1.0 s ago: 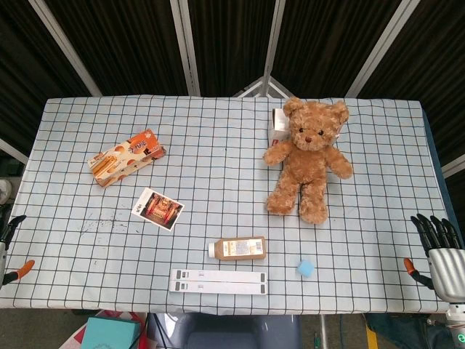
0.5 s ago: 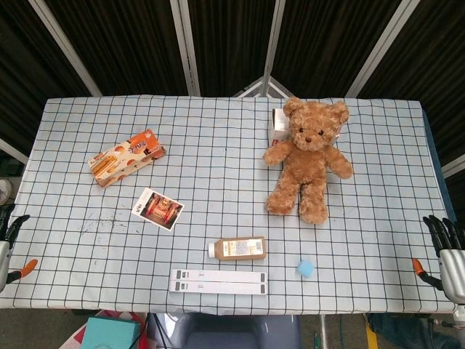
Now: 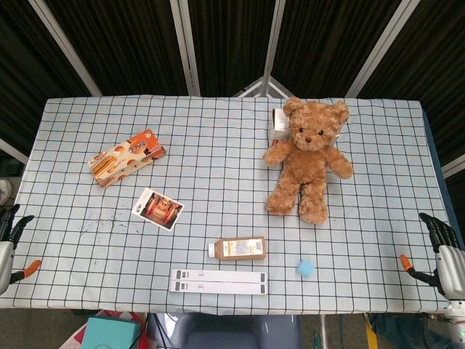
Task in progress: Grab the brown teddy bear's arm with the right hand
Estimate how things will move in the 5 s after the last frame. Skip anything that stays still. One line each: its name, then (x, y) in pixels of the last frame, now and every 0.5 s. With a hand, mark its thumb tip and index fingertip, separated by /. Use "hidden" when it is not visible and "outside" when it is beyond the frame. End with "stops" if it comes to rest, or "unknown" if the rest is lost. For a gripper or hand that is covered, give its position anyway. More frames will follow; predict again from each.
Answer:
left robot hand: (40, 261)/(33, 217) (39, 258)/(31, 214) (31, 255)/(21, 211) (32, 254)/(23, 210) (32, 254)/(23, 209) (33, 254)/(24, 209) (34, 254)/(25, 210) stops
right robot hand: (402, 256)/(419, 214) (367, 219)/(376, 185) (357, 184)/(369, 157) (341, 178)/(349, 158) (334, 174)/(342, 155) (332, 170)/(339, 153) (333, 172)/(341, 158) stops

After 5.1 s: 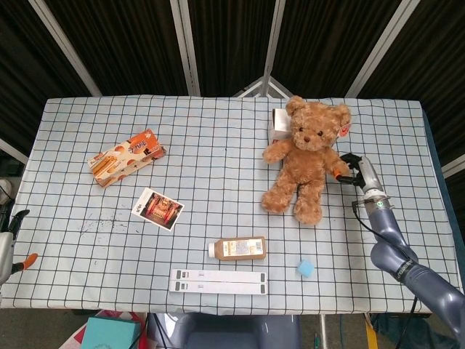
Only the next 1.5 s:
right robot hand: (335, 172)/(339, 158) (339, 171)/(343, 157) (342, 175)/(348, 154) (360, 185)/(372, 161)

